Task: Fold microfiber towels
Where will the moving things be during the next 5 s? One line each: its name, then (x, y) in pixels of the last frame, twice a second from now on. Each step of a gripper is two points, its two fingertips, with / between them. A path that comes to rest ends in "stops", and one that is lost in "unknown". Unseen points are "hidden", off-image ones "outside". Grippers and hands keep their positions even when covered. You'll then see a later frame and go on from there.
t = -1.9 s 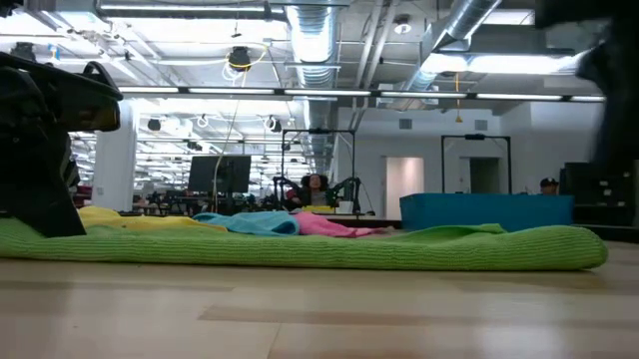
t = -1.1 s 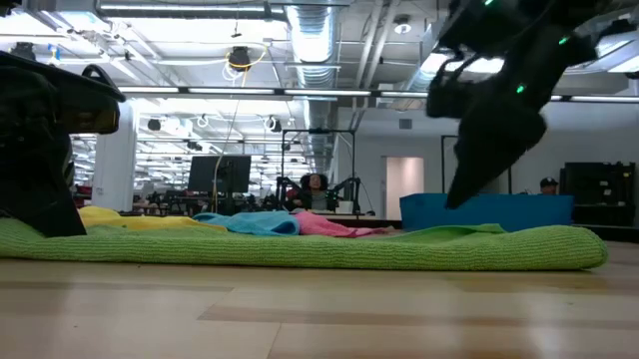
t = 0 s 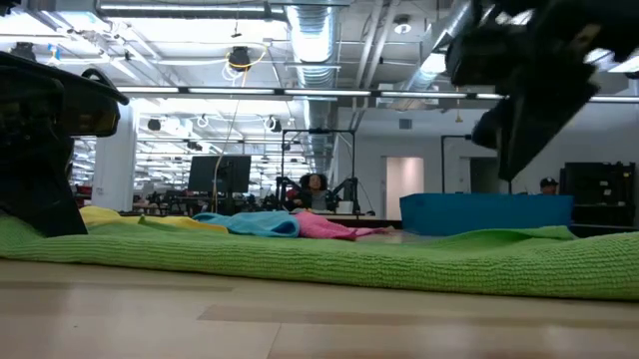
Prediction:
robot's left gripper: (58, 268)/(58, 267) (59, 267)/(59, 267) (59, 267)/(59, 267) (59, 267)/(59, 267) (59, 267)/(59, 267) (60, 267)/(61, 266) (61, 267)/(62, 266) (61, 267)/(62, 265) (49, 272)/(50, 270) (46, 273)/(47, 271) (81, 166)/(82, 161)
robot's right gripper: (509, 169)/(498, 180) (579, 219)/(550, 223) (539, 234)/(519, 233) (505, 225)/(492, 225) (510, 233)/(489, 232) (511, 244)/(492, 243) (527, 242)/(525, 242) (491, 142)/(489, 144) (544, 236)/(527, 239) (569, 224)/(551, 231) (545, 215)/(531, 222)

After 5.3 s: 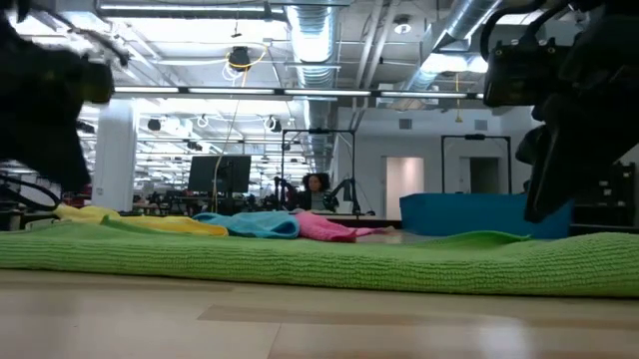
green microfiber towel: (319, 259) (319, 259) (319, 259) (319, 260) (319, 260) (319, 260) (320, 260) (321, 260) (320, 260) (310, 255) (285, 245)
robot's left gripper: (76, 199)/(82, 192) (84, 199)/(93, 181) (140, 167)/(140, 166) (89, 260)/(89, 260) (153, 153)/(153, 151) (193, 132)/(192, 109) (249, 145)/(250, 120) (363, 143)/(364, 136) (444, 272)/(445, 272) (424, 290)/(424, 290) (324, 148)/(324, 148)
robot's right gripper: (540, 211)/(527, 220) (574, 180)/(559, 205) (627, 220)/(614, 232) outside (626, 101)/(619, 107) outside/(623, 207) outside/(621, 273) outside outside (562, 195)/(556, 195) (470, 180)/(465, 180)

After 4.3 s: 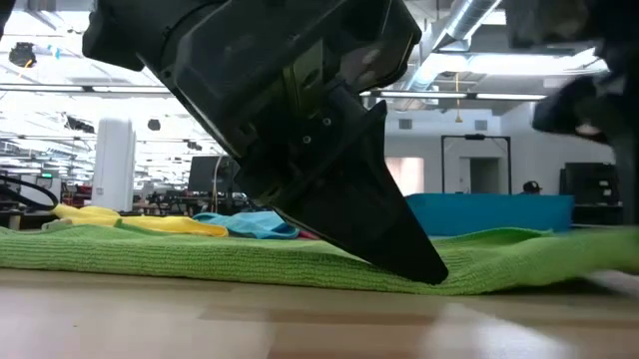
green microfiber towel: (319, 259) (295, 249) (270, 239) (259, 238) (252, 239) (245, 239) (242, 243) (240, 246) (238, 249) stops
robot's left gripper: (425, 291)/(425, 291) (401, 199)/(401, 199) (209, 214)/(209, 214) (178, 266)/(178, 266) (182, 267)/(182, 267) (192, 266)/(192, 266) (198, 264)/(198, 264) (209, 243)/(209, 243) (227, 208)/(227, 208) (233, 204)/(233, 204) (233, 204)/(233, 204)
robot's right gripper: outside/(632, 247) (491, 182)/(487, 182) (413, 152)/(410, 153) (340, 105)/(338, 108) (318, 94)/(316, 97) (305, 155)/(302, 158) (309, 216)/(299, 216) (302, 178)/(285, 187) (496, 176)/(447, 176) (479, 234)/(439, 216) (440, 227)/(433, 223)

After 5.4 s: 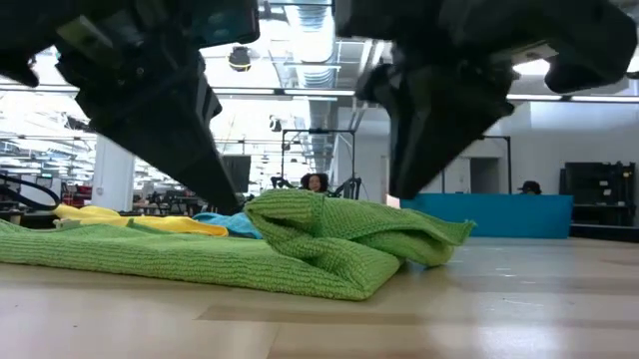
green microfiber towel: (236, 249) (224, 250) (214, 252) (209, 254) (204, 256) (200, 257) (202, 258) (204, 259) (205, 259) (205, 259) (197, 260)
robot's left gripper: (228, 207)/(228, 207) (221, 211)/(221, 211) (227, 211)/(227, 211) (215, 160)/(215, 160) (220, 103)/(220, 103) (206, 108)/(206, 108) (205, 100)/(205, 100) (164, 103)/(164, 103) (130, 116)/(132, 114) (69, 174)/(79, 164) (32, 230)/(43, 222)
robot's right gripper: (411, 196)/(398, 193) (484, 252)/(463, 243) (408, 201)/(397, 199) (339, 178)/(338, 180) (281, 111)/(282, 122) (232, 210)/(241, 212) (215, 222)/(225, 225) (211, 187)/(223, 189) (212, 169)/(224, 172) (329, 164)/(333, 164) (286, 242)/(294, 238)

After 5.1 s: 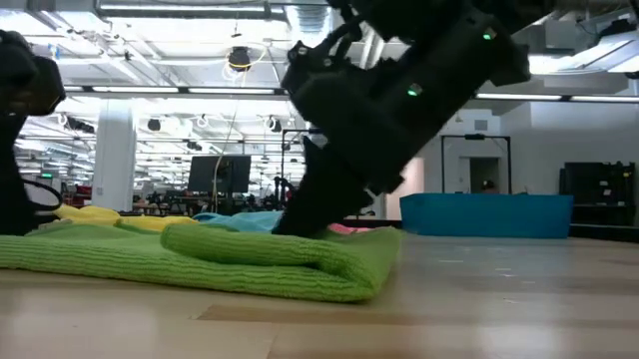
green microfiber towel: (195, 260) (190, 260) (186, 260) (182, 259) (177, 258) (179, 253) (181, 238) (189, 222) (200, 210) (214, 204) (230, 211)
robot's left gripper: (14, 238)/(25, 231) outside/(13, 183) outside outside outside outside (95, 132)/(95, 132) (153, 103)/(153, 103) (197, 82)/(197, 82) (228, 68)/(228, 68) (299, 78)/(299, 78)
robot's right gripper: (276, 240)/(285, 237) (261, 178)/(272, 183) (265, 174)/(278, 182) (263, 171)/(277, 181) (272, 138)/(287, 152) (277, 128)/(287, 138) (281, 122)/(289, 130) (351, 166)/(358, 173) (343, 179)/(350, 183) (381, 184)/(388, 189) (431, 191)/(438, 196)

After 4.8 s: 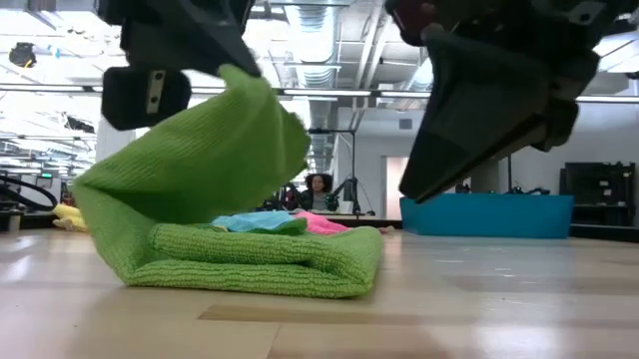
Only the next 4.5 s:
green microfiber towel: (222, 204) (244, 221) (238, 241) (238, 241) (239, 241) (248, 234) (295, 201) (415, 146) (441, 138) (441, 136)
robot's left gripper: (261, 78)/(261, 78) (319, 127)/(319, 126) (327, 115)/(357, 39) outside outside outside outside outside outside outside
robot's right gripper: (407, 189)/(414, 193) (465, 191)/(471, 197) (476, 196)/(482, 204) (364, 145)/(424, 193) (331, 224)/(396, 254) (341, 251)/(347, 254) (346, 151)/(347, 152) (424, 97)/(425, 97) (450, 108)/(450, 109) (451, 110)/(452, 110)

